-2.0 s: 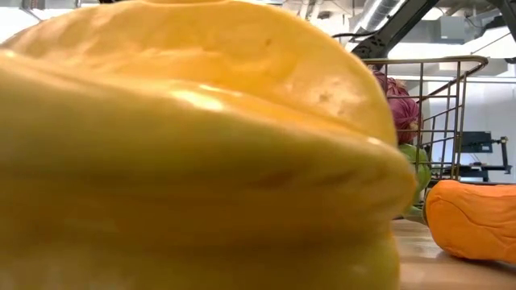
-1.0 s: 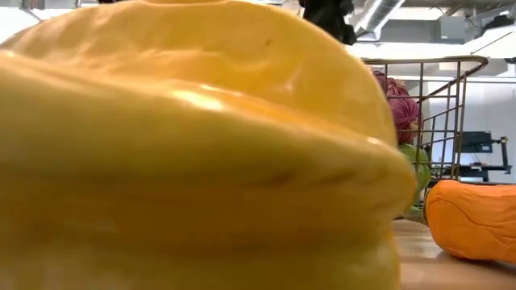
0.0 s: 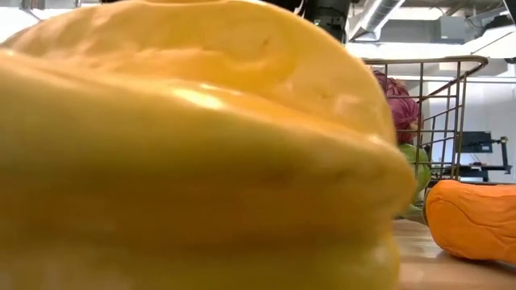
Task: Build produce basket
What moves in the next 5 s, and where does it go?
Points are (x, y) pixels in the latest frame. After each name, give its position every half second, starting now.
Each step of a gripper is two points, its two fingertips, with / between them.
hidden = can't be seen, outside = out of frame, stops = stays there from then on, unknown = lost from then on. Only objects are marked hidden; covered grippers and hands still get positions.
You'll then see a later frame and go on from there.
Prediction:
yellow star fruit: (181, 157) (181, 157) (181, 157) (181, 157) (181, 157) (181, 157) (181, 157) (181, 157) (231, 150) (224, 148) (224, 148)
wire basket: (331, 135) (331, 135) (331, 135) (331, 135) (331, 135) (331, 135) (329, 135) (327, 135) (310, 105) hidden hidden
right gripper: (282, 113)/(302, 117) (297, 94)/(314, 99) (321, 39)/(342, 48) outside (462, 28)/(489, 41) (410, 64)/(441, 74) (401, 90)/(428, 96) (421, 110)/(438, 112) (390, 102)/(405, 106) (350, 109)/(362, 113) (339, 105)/(351, 109)

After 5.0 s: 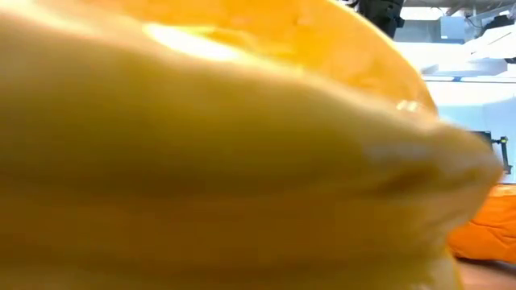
right gripper: (339, 105)/(351, 109) (329, 95)/(345, 99) (318, 85)/(339, 89) (373, 60)/(387, 62) (428, 36)/(435, 36) (464, 19)/(470, 19) outside outside outside outside outside

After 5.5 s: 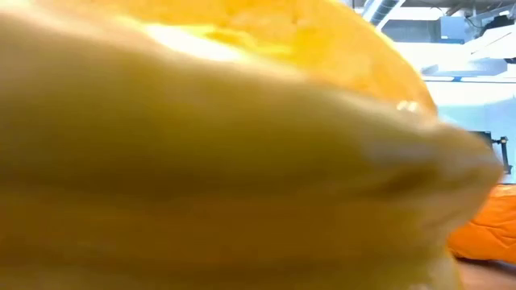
wire basket: hidden hidden (299, 130) (302, 129) (302, 129) (302, 129) (303, 129) (311, 128) (314, 129) (314, 129) (322, 129)

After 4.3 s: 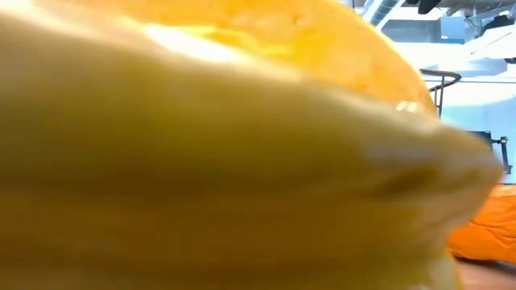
wire basket: (314, 129) (314, 129) (332, 129) (332, 129) (332, 129) (332, 129) (316, 129) (311, 129) (306, 130) (302, 130) (302, 130)
right gripper: (419, 13)/(425, 14) (419, 13)/(425, 14) (419, 14)/(425, 14) (428, 24)/(434, 25) (439, 66)/(448, 68) (431, 115)/(440, 118) (385, 114)/(395, 118) (389, 85)/(397, 88) (392, 56)/(398, 59) (395, 27)/(400, 30) (395, 14)/(400, 17)

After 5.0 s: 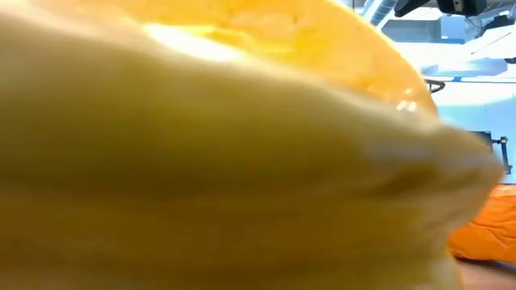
right gripper: (395, 14)/(400, 17) (396, 14)/(401, 16) (399, 14)/(404, 17) (401, 14)/(406, 17) (403, 14)/(408, 16) (405, 13)/(410, 16) (407, 12)/(412, 15) stops

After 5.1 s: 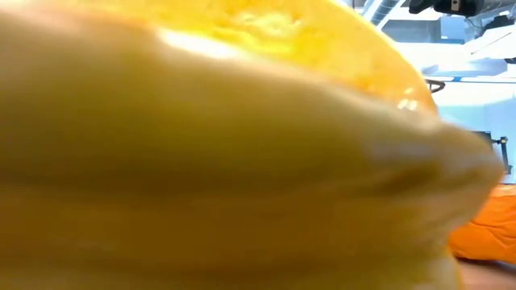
yellow star fruit: (224, 148) (224, 148) (224, 148) (224, 148) (224, 148) (228, 149) (227, 146) (216, 140) hidden (248, 2) (252, 60)

